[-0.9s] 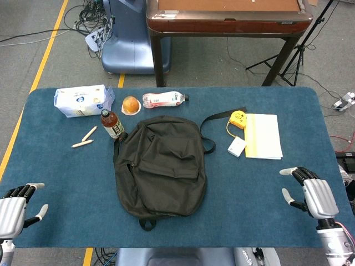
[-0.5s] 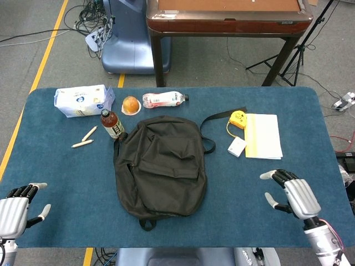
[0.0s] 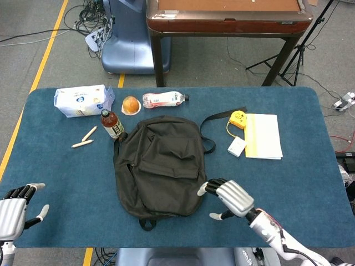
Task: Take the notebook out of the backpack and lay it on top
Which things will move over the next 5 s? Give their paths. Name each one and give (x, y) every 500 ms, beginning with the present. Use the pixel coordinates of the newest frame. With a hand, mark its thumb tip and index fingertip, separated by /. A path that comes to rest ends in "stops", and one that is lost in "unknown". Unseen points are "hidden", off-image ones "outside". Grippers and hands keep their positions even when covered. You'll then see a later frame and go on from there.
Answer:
left robot hand: (48, 206)/(44, 185) (45, 206)/(42, 186) (44, 207)/(41, 187) (47, 204)/(43, 183) (84, 201)/(84, 190) (120, 205)/(122, 196) (138, 204)/(143, 193) (140, 199)/(155, 183) (142, 197)/(161, 181) (145, 198)/(165, 180) (151, 196)/(166, 179)
right robot hand: (210, 214)/(199, 194) (177, 218)/(157, 188) (176, 207)/(158, 176) (173, 187)/(165, 176) (178, 173)/(172, 163) stops

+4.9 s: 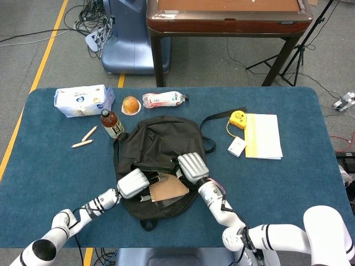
black backpack: (160, 168) (160, 168) (160, 168) (160, 168) (154, 169) (151, 170) stops
brown spiral notebook: (163, 176) (163, 175) (161, 176) (152, 181) (139, 187) (133, 186) (125, 174) (124, 169) (128, 169) stops
left robot hand: (151, 197)/(167, 178) (153, 192)/(164, 181) (153, 189)/(160, 182) (143, 186)/(149, 180) (126, 179)/(135, 175) (118, 171)/(129, 168) (114, 156)/(122, 150) (121, 149)/(126, 141) (118, 160)/(122, 134) (85, 171)/(85, 144) (52, 190)/(48, 168)
right robot hand: (178, 171)/(172, 161) (178, 170)/(172, 159) (178, 167)/(172, 156) (178, 166)/(172, 155) (173, 173)/(167, 161) (168, 190)/(157, 167) (179, 196)/(164, 162) (209, 184)/(198, 145) (237, 178)/(232, 137) (264, 178)/(262, 153) (276, 183)/(274, 170)

